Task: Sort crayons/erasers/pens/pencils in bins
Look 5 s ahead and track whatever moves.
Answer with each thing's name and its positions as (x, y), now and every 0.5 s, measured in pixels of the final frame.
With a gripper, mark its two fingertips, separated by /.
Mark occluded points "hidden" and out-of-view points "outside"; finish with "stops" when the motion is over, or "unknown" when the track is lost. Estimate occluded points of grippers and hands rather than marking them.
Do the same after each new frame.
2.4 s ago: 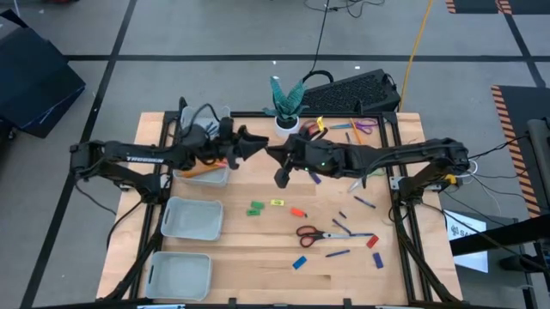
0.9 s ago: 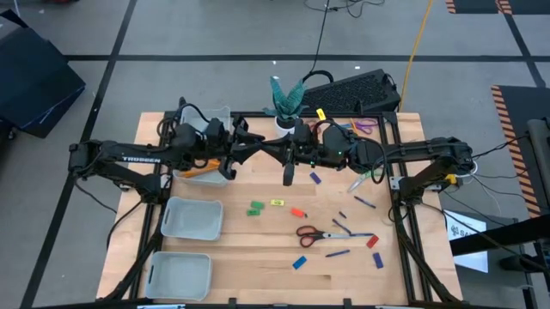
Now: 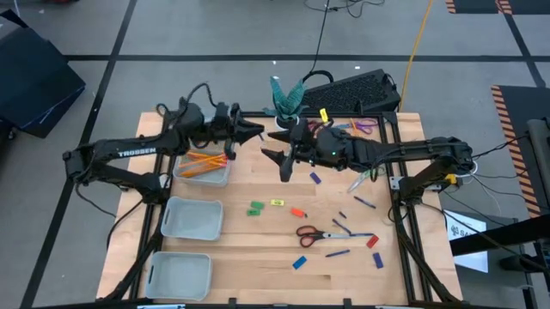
short dark blue crayon: (260, 135) hidden hidden (212, 130) (212, 130) (212, 130) hidden hidden (212, 130) stops
dark blue crayon stub: (305, 215) (305, 215) (305, 215) hidden hidden hidden hidden hidden (275, 177) stops
robot's left gripper: (264, 128)/(264, 130) (223, 107)/(223, 108) (206, 118)/(207, 119) (205, 117)/(212, 123) (208, 107)/(215, 114) (207, 120)/(213, 127) (220, 123)/(225, 131) (244, 139)/(246, 143) (267, 169)/(262, 174) (276, 175)/(273, 179) (276, 174)/(276, 174)
robot's right gripper: (262, 148)/(268, 134) (270, 160)/(277, 146) (263, 173)/(268, 158) (291, 202)/(293, 187) (308, 229)/(307, 215) (306, 221)/(304, 213) (305, 218)/(303, 214) (295, 206)/(295, 203) (270, 174)/(271, 170) (270, 177)/(271, 173) (271, 180)/(272, 174)

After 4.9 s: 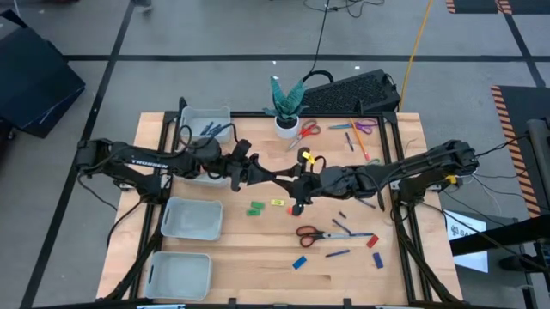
dark blue crayon stub: (273, 176) hidden hidden hidden hidden hidden hidden (217, 131) stops
short dark blue crayon: (342, 215) (342, 215) (342, 215) hidden hidden hidden hidden (290, 167) (285, 161) (281, 160) (280, 163)
robot's left gripper: (276, 176)/(276, 177) (257, 139)/(257, 140) (205, 123)/(206, 123) (203, 126)/(207, 127) (208, 118)/(217, 122) (216, 126)/(223, 131) (240, 130)/(244, 134) (257, 149)/(257, 162) (269, 151)/(270, 169) (285, 161)/(284, 173) (286, 162)/(286, 168)
robot's right gripper: (271, 179)/(271, 175) (280, 185)/(284, 168) (288, 185)/(294, 169) (314, 200)/(319, 187) (339, 217)/(347, 211) (340, 215)/(345, 211) (342, 212)/(342, 211) (294, 174)/(295, 173) (284, 158)/(285, 157) (280, 158)/(280, 157) (279, 160)/(279, 159)

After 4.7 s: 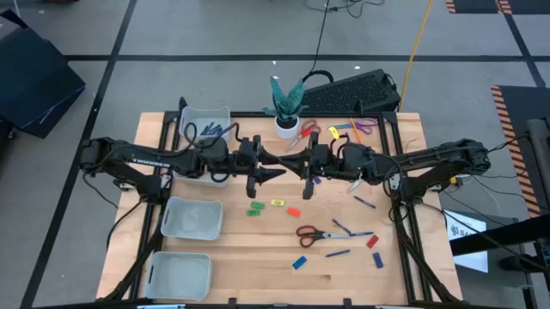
short dark blue crayon: (279, 160) (280, 165) (280, 168) (280, 169) (280, 168) hidden hidden hidden hidden (205, 133) hidden
robot's left gripper: (286, 162)/(286, 171) (286, 164)/(286, 170) (285, 173)/(285, 175) (285, 169)/(285, 177) (286, 167)/(286, 170) (275, 148)/(275, 149) (219, 113)/(220, 114) (205, 127)/(206, 128) (201, 125)/(209, 129) (217, 127)/(224, 134) (229, 145)/(233, 155)
robot's right gripper: (279, 159)/(279, 158) (279, 164)/(279, 163) (280, 170)/(280, 169) (279, 170)/(279, 169) (279, 171)/(280, 168) (294, 157)/(298, 144) (299, 159)/(305, 147) (287, 181)/(291, 168) (292, 201)/(293, 187) (320, 226)/(321, 213) (338, 227)/(344, 220)

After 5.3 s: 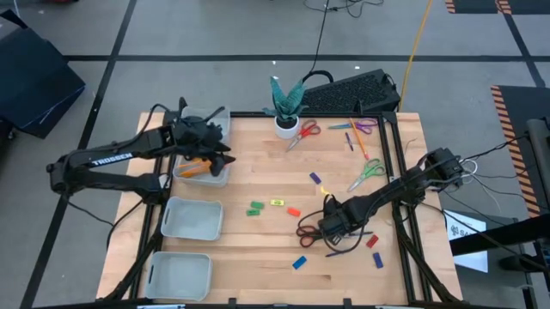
long blue crayon: hidden hidden (293, 163) (282, 145) (264, 137) (246, 128) hidden hidden (205, 130) stops
robot's left gripper: (231, 150)/(236, 160) (243, 150)/(244, 160) (256, 141)/(254, 153) (291, 148)/(288, 164) (293, 154)/(292, 158) (271, 143)/(271, 145) (203, 120)/(205, 120) (201, 130)/(204, 131) (213, 122)/(222, 128) (223, 111)/(231, 119) (236, 104)/(242, 114)
robot's right gripper: (339, 225)/(343, 221) (328, 211)/(329, 210) (288, 151)/(288, 150) (287, 145)/(287, 144) (287, 145)/(287, 144) (290, 155)/(295, 144) (297, 164)/(303, 151) (314, 184)/(318, 171) (351, 203)/(360, 193) (363, 207)/(367, 200) (367, 203)/(368, 202)

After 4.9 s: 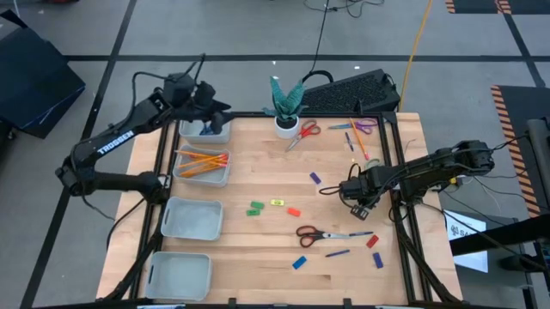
long blue crayon: (364, 202) hidden (282, 159) (281, 145) (281, 144) (278, 142) hidden hidden (199, 125) stops
robot's left gripper: (231, 107)/(237, 116) (243, 111)/(246, 122) (253, 127)/(252, 140) (280, 135)/(277, 149) (289, 144)/(288, 150) (283, 138)/(283, 139) (222, 114)/(223, 115) (203, 117)/(205, 117) (199, 120)/(207, 124) (199, 105)/(209, 109) (203, 107)/(212, 111)
robot's right gripper: (369, 203)/(369, 202) (334, 198)/(334, 197) (280, 153)/(280, 152) (280, 147)/(280, 146) (281, 147)/(281, 146) (280, 148)/(283, 141) (280, 158)/(284, 147) (290, 173)/(295, 163) (315, 172)/(323, 166) (337, 146)/(347, 144) (344, 144)/(353, 144)

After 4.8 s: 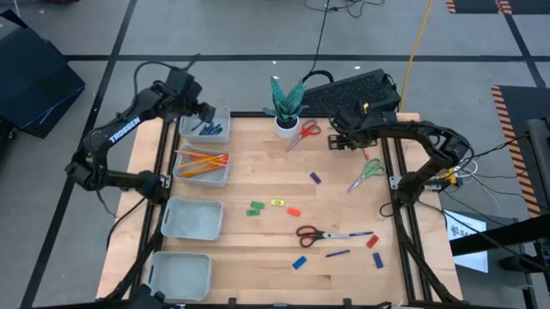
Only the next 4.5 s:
long blue crayon: hidden hidden hidden hidden (279, 130) (279, 130) (278, 125) (279, 124) (240, 126) (200, 128)
robot's left gripper: (201, 106)/(210, 111) (217, 102)/(226, 106) (225, 80)/(230, 86) (251, 99)/(250, 114) (269, 122)/(262, 137) (273, 119)/(271, 135) (286, 122)/(283, 135) (284, 128)/(284, 129) (268, 109)/(268, 110) (213, 116)/(214, 117)
robot's right gripper: (341, 143)/(351, 142) (348, 146)/(351, 146) (339, 140)/(340, 140) (305, 129)/(305, 128) (282, 132)/(283, 131) (282, 136)/(282, 135) (283, 133)/(283, 132) (283, 132)/(284, 129) (281, 140)/(290, 126) (290, 176)/(297, 161)

